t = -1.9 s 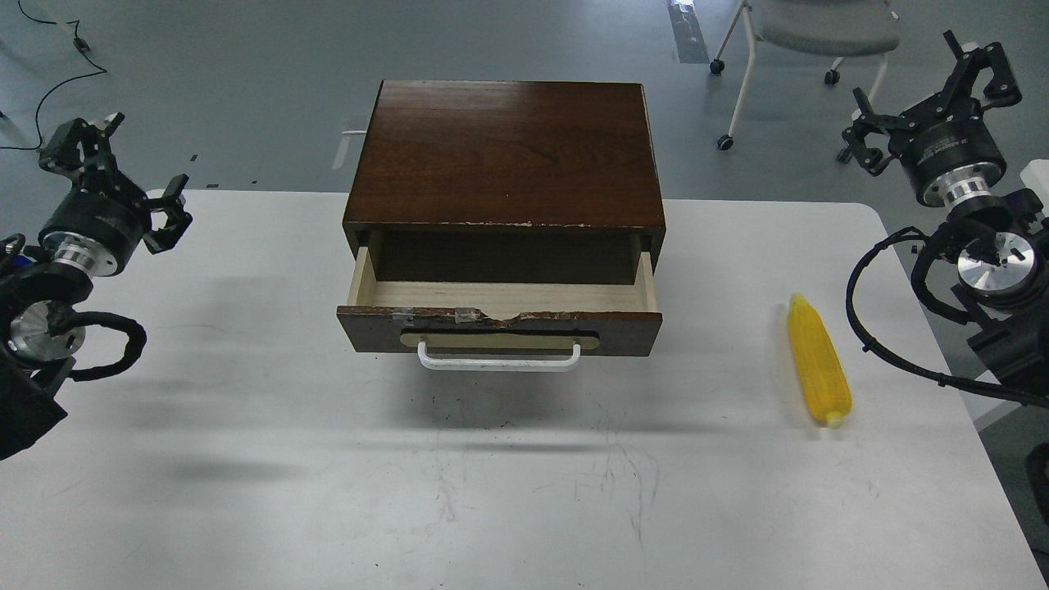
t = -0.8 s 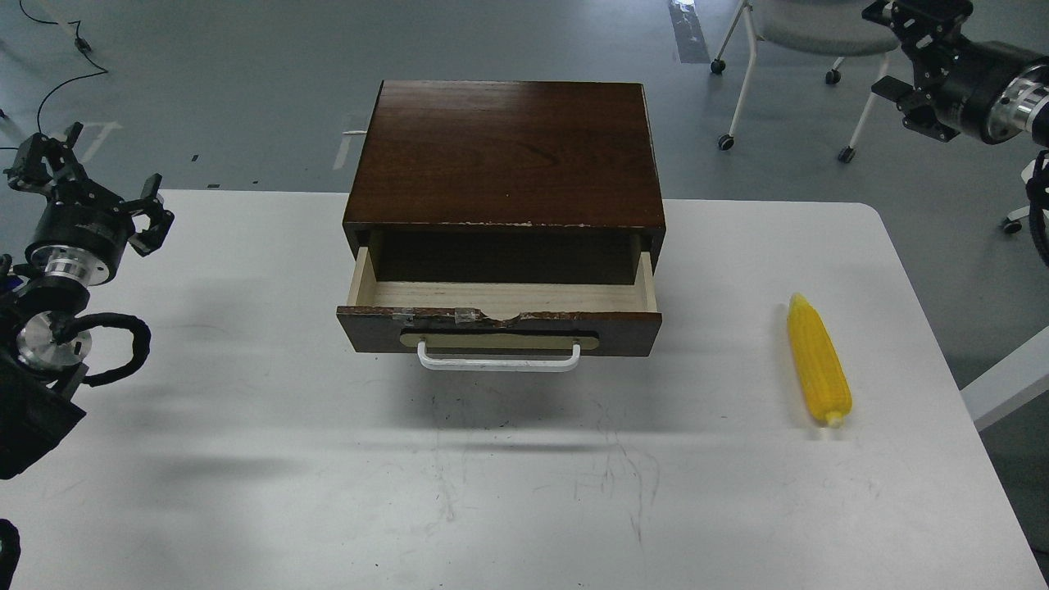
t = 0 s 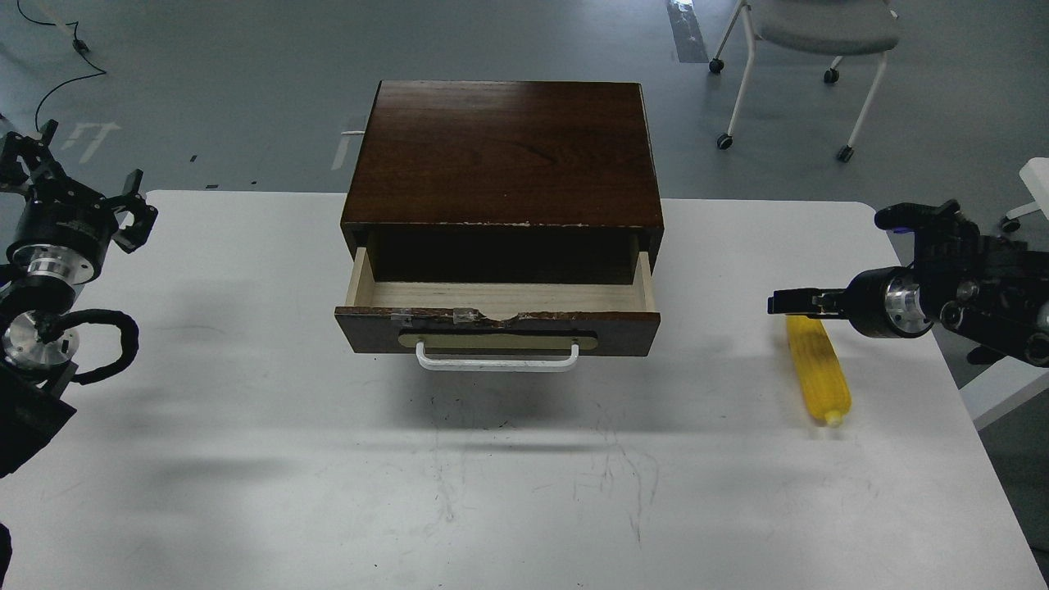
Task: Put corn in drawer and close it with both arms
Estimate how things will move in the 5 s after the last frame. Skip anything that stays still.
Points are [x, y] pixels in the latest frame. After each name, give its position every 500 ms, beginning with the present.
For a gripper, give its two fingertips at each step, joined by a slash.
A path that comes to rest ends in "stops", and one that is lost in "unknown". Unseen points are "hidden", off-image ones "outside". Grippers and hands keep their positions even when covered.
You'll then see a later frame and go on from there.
yellow corn cob: [818, 361] [814, 361] [821, 218] [667, 108] [551, 183] [518, 253] [499, 284] [501, 266] [497, 277] stops
robot's left gripper: [38, 126]/[120, 169] [31, 148]/[113, 190] [17, 145]/[100, 187] [1, 134]/[86, 178] outside/[69, 181] outside/[65, 180] outside/[48, 172] outside/[44, 91] outside [475, 167]/[475, 167] [465, 335]/[465, 335]
robot's right gripper: [773, 320]/[831, 321] [779, 343]/[785, 343] [798, 192]/[798, 192] [596, 83]/[596, 83] [455, 234]/[455, 233] [480, 292]/[488, 244] [477, 302]/[489, 244] [391, 104]/[455, 66] outside outside/[867, 4] outside/[919, 30]

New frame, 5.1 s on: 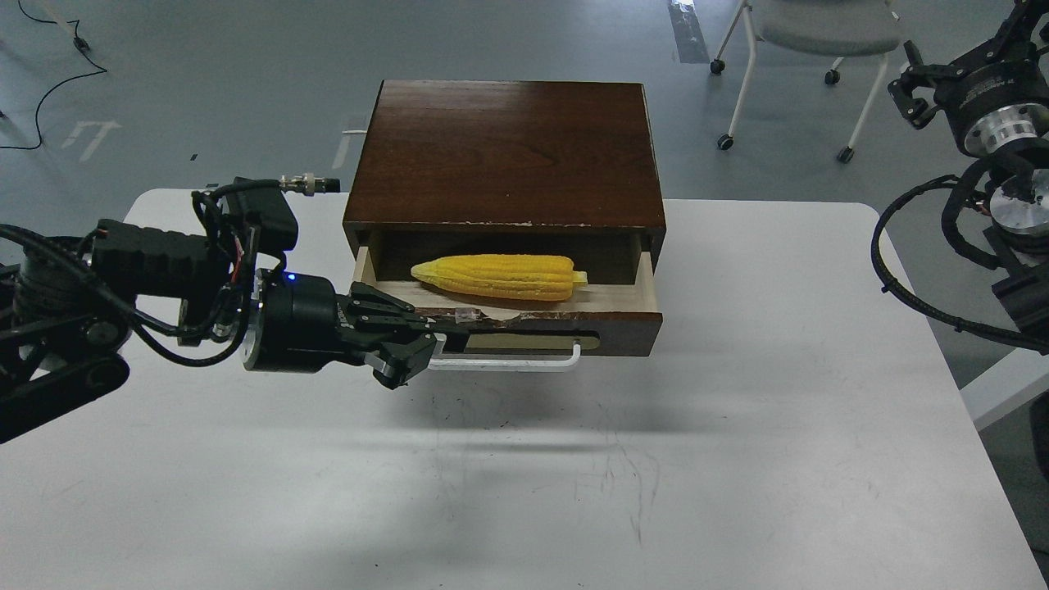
wooden drawer with white handle: [500, 298] [500, 298] [498, 293] [498, 293] [498, 291] [499, 277] [500, 254] [503, 242] stops
robot's left gripper: [470, 344]/[470, 344] [443, 396]/[443, 396] [426, 370]/[426, 370] [426, 373]/[426, 373] [431, 374]/[431, 374] [438, 340]/[438, 340] [434, 308]/[434, 308] [431, 283]/[431, 283] [428, 276]/[428, 276] [441, 271]/[441, 271] [429, 140]/[399, 140]
robot's right gripper: outside/[911, 52] [944, 60]/[860, 104] [942, 62]/[859, 107] [944, 61]/[861, 106] [944, 61]/[861, 106] [940, 61]/[857, 107] [940, 58]/[858, 104] [949, 57]/[865, 103] [950, 60]/[867, 106] [951, 60]/[867, 106] [961, 53]/[875, 99]

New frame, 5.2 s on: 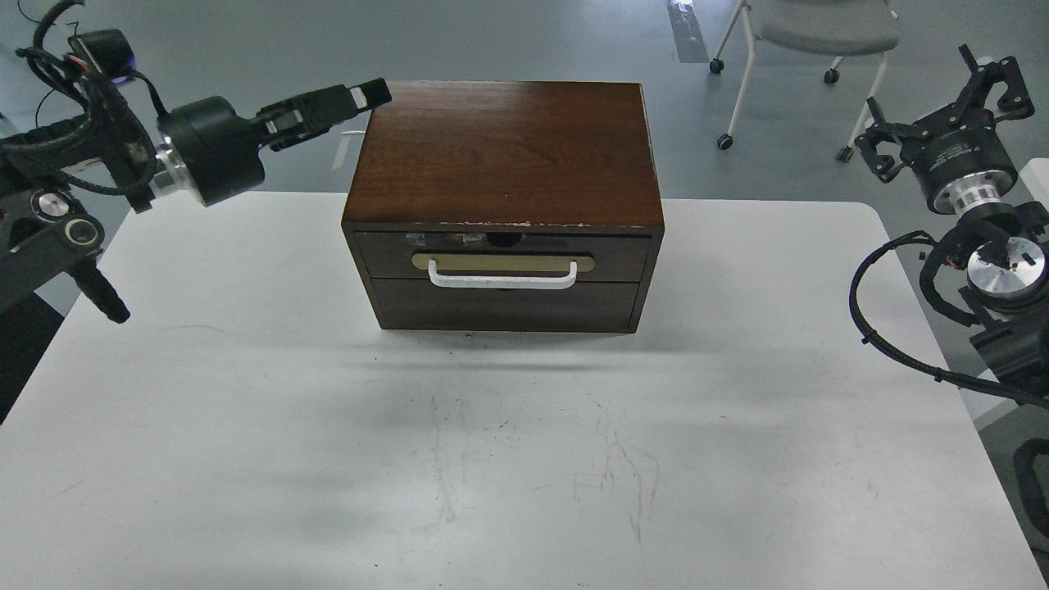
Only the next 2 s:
robot's left gripper: [372, 61]/[347, 83] outside [38, 29]/[121, 88] [68, 69]/[144, 124] unknown
robot's right gripper: [962, 52]/[876, 98] [987, 39]/[894, 79] [985, 62]/[893, 94] [976, 85]/[887, 116] unknown

